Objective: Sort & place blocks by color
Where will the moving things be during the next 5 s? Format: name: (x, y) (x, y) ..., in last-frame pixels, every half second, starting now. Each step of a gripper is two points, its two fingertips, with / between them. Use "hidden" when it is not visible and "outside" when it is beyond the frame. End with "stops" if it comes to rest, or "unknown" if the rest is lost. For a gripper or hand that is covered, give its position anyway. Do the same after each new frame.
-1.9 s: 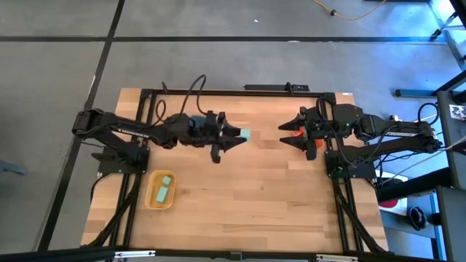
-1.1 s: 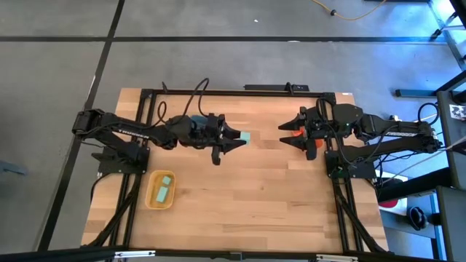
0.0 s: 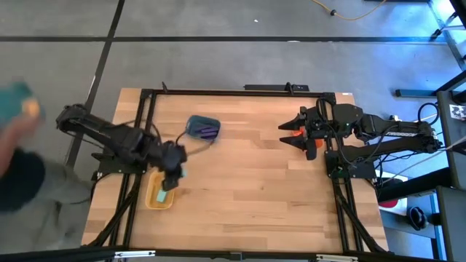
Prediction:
teal cube: (181, 172) hidden hidden hidden hidden (168, 181) stops
robot's left gripper: (183, 169)/(184, 175) (157, 179)/(157, 185) (158, 180)/(157, 185) (158, 179)/(156, 186) (155, 184)/(152, 191) (195, 145)/(194, 153) (221, 130)/(221, 130) (222, 132)/(222, 132) (222, 132)/(222, 132) (208, 131)/(208, 131) (192, 134)/(192, 134)

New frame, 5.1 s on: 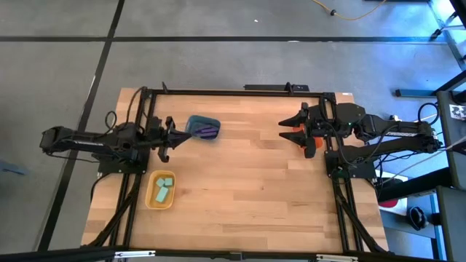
robot's left gripper: (191, 135)/(191, 135) (186, 140)/(186, 140) (186, 147)/(186, 147) stops
robot's right gripper: (279, 134)/(279, 124) (279, 134)/(279, 124) (279, 134)/(279, 124) (279, 135)/(279, 125) (279, 135)/(279, 125) (279, 135)/(279, 125) (287, 138)/(287, 128) (299, 131)/(299, 126) (300, 137)/(300, 137) (306, 140)/(306, 140) (299, 144)/(299, 144)

